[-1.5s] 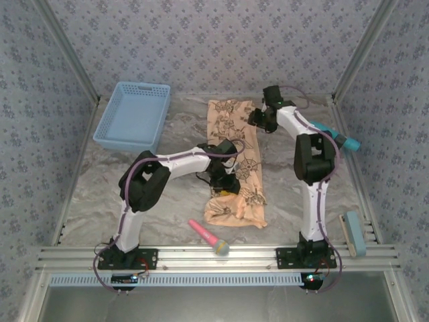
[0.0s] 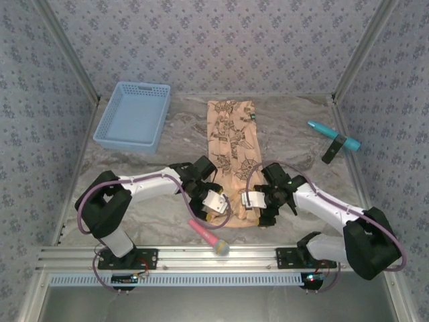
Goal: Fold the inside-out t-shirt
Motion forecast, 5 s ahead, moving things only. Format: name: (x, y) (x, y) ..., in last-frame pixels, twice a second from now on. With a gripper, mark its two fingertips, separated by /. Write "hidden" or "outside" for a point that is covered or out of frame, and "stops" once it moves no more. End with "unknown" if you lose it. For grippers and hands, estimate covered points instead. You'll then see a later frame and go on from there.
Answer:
peach printed t-shirt: (234, 164) (236, 164) (238, 164) (238, 170) (235, 191) (235, 191) (235, 187) stops
robot's left gripper: (219, 199)/(210, 217) (218, 210)/(207, 228) (214, 218)/(213, 219) (209, 218)/(208, 219) (201, 224)/(200, 225) (208, 171)/(208, 172) (211, 152)/(213, 161) (193, 131)/(208, 137) (192, 147)/(213, 149) (201, 156)/(216, 155) (209, 156)/(219, 156)
robot's right gripper: (257, 221)/(255, 198) (260, 230)/(255, 207) (260, 215)/(260, 215) (260, 210)/(260, 210) (257, 214)/(257, 214) (251, 176)/(251, 175) (249, 156)/(251, 151) (259, 136)/(270, 129) (262, 139)/(283, 137) (255, 150)/(265, 150) (251, 154)/(259, 155)

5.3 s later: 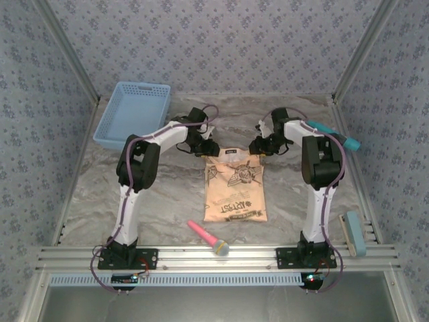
peach printed t-shirt: (235, 186) (235, 186) (229, 163) (221, 169) (216, 176) (217, 182) (217, 182) (217, 181) (218, 185) (219, 190) (220, 193)
robot's left gripper: (210, 157)/(217, 157) (215, 157)/(216, 157) (212, 132)/(213, 132) (202, 127)/(203, 128) (200, 190)/(204, 198) (203, 194)/(204, 213) (200, 197)/(196, 215) (201, 201)/(197, 213) (201, 206)/(201, 208) (199, 204)/(199, 204) (201, 188)/(201, 188)
robot's right gripper: (249, 154)/(254, 155) (246, 152)/(246, 152) (246, 130)/(246, 130) (236, 121)/(236, 120) (246, 191)/(247, 182) (245, 208)/(243, 186) (247, 214)/(243, 196) (244, 202)/(244, 200) (244, 201)/(244, 200) (246, 203)/(245, 202) (240, 185)/(240, 184)

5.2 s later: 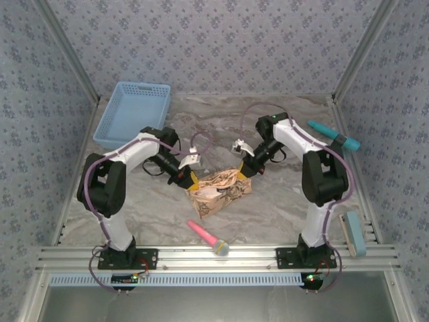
peach printed t-shirt: (219, 192) (215, 191) (214, 190) (214, 190) (214, 190) (212, 190) (211, 189) (216, 185) (224, 180) stops
robot's left gripper: (197, 188)/(197, 188) (193, 191)/(193, 191) (184, 184)/(188, 184) (187, 165)/(193, 168) (191, 184)/(198, 187) (187, 185)/(195, 187) (194, 164)/(203, 171) (189, 189)/(199, 195) (201, 168)/(211, 176) (143, 146)/(167, 154) (131, 164)/(154, 167)
robot's right gripper: (238, 178)/(238, 177) (229, 173)/(229, 173) (226, 164)/(232, 160) (233, 139)/(253, 131) (220, 175)/(224, 174) (214, 175)/(221, 173) (213, 165)/(222, 162) (221, 173)/(229, 172) (232, 169)/(253, 170) (275, 150)/(302, 151) (289, 166)/(312, 168)

